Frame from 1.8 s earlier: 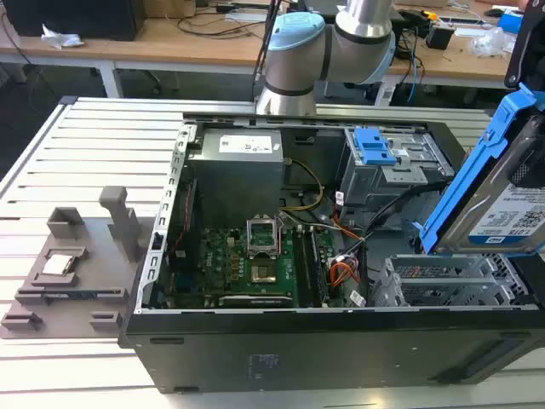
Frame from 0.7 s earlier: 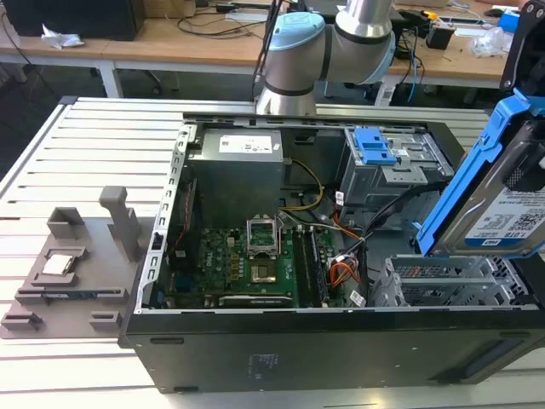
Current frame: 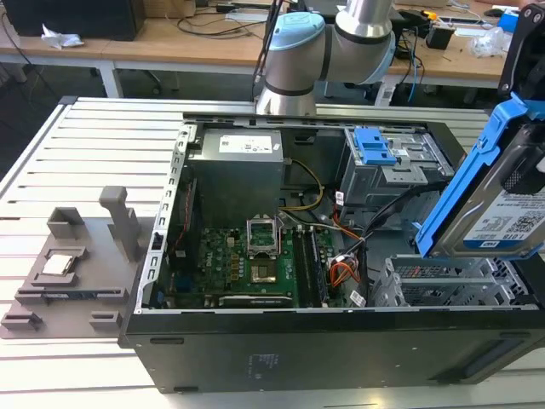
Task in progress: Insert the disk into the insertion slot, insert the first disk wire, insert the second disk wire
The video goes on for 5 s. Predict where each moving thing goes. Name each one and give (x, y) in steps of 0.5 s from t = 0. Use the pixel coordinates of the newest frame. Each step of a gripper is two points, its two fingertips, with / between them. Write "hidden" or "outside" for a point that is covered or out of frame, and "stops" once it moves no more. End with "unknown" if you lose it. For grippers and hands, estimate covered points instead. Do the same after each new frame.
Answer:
hard disk in blue caddy: (525, 184) (524, 185) (523, 186) (522, 187) (520, 190) (518, 192) (516, 193) (515, 195) (513, 197) (511, 199) (508, 203)
gripper: (500, 161)/(518, 184) (499, 162)/(517, 186) (498, 164)/(516, 187) (498, 165)/(516, 188) (496, 167)/(514, 190) (495, 169)/(512, 192) (494, 170)/(511, 193) (492, 172)/(510, 196) (491, 174)/(508, 197) (490, 177)/(506, 200) (488, 179)/(505, 202)

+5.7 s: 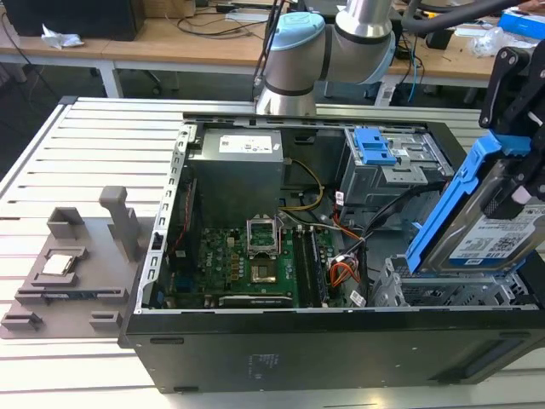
hard disk in blue caddy: (504, 208) (498, 207) (491, 203) (487, 205) (485, 210) (481, 216) (477, 222) (473, 229) (468, 235) (463, 240) (460, 245)
gripper: (483, 187)/(498, 210) (478, 190)/(493, 213) (470, 182)/(484, 203) (465, 185)/(478, 206) (464, 190)/(477, 211) (463, 195)/(476, 216) (459, 202)/(471, 223) (454, 209)/(466, 230) (449, 216)/(461, 237) (446, 222)/(457, 243) (442, 227)/(453, 248)

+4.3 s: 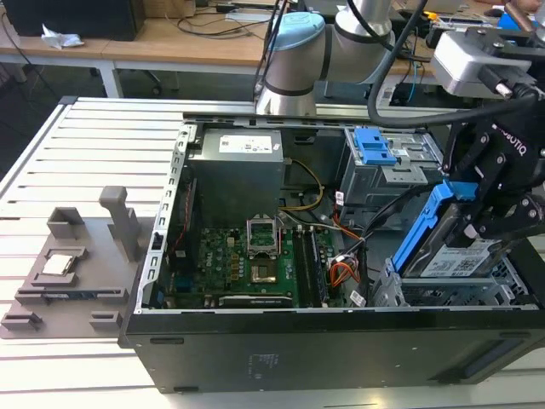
hard disk in blue caddy: (465, 239) (461, 243) (455, 252) (445, 266) (435, 280) (425, 294) stops
gripper: (447, 220)/(458, 241) (443, 226)/(454, 247) (442, 227)/(453, 248) (443, 231)/(451, 246) (447, 238)/(447, 239) (446, 238)/(447, 239) (459, 238)/(459, 238) (476, 234)/(476, 235) (481, 221)/(482, 221) (485, 214)/(486, 215) (485, 219)/(486, 219)

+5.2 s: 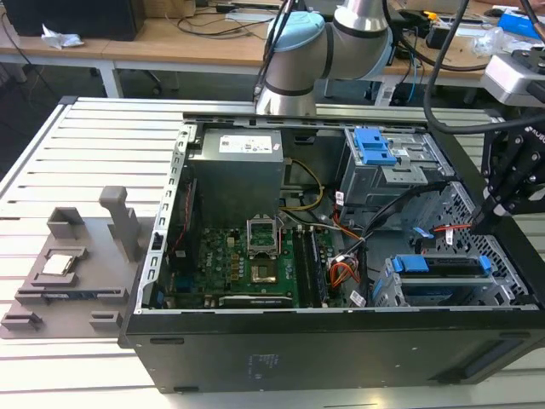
black power connector with red wires: (481, 228) (481, 228) (481, 228) (481, 228) (481, 228) (480, 228) (480, 228) (478, 227) (473, 225) (468, 223) (464, 222)
gripper: (486, 219)/(486, 219) (481, 213)/(490, 226) (478, 214)/(488, 227) (474, 215)/(484, 228) (475, 221)/(486, 233) (476, 222)/(487, 233) (479, 225)/(483, 230) (481, 223)/(485, 228) (487, 214)/(491, 218) (476, 214)/(480, 219) (463, 215)/(467, 219)

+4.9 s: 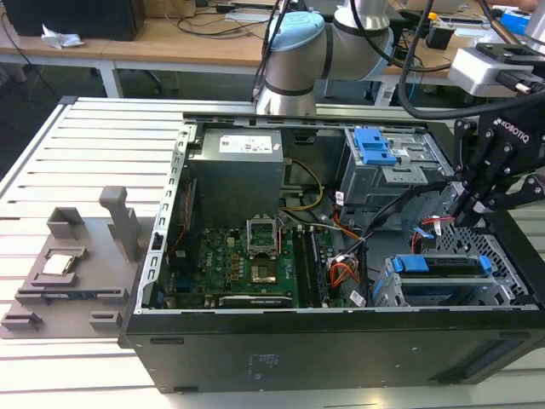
black power connector with red wires: (464, 221) (466, 225) (467, 230) (467, 237) (466, 239) (466, 242) (467, 247) (465, 249) (462, 253) stops
gripper: (464, 215)/(467, 219) (464, 218)/(468, 222) (467, 225)/(470, 229) (468, 232)/(472, 237) (468, 235)/(472, 239) (468, 235)/(472, 240) (470, 243)/(473, 248) (468, 245)/(471, 250) (464, 247)/(467, 252) (461, 249)/(463, 254) (460, 250)/(462, 255)

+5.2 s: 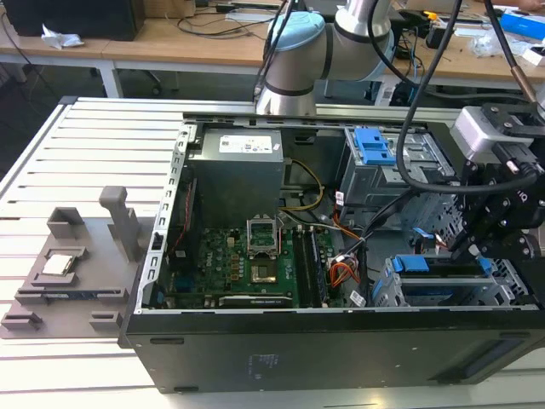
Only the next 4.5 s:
gripper: (461, 250)/(463, 255) (460, 254)/(463, 259) (460, 254)/(463, 260) (460, 251)/(465, 262) (468, 239)/(474, 250) (474, 232)/(480, 243) (477, 228)/(481, 235) (479, 229)/(480, 230) (480, 229)/(480, 229) (482, 226)/(482, 226)

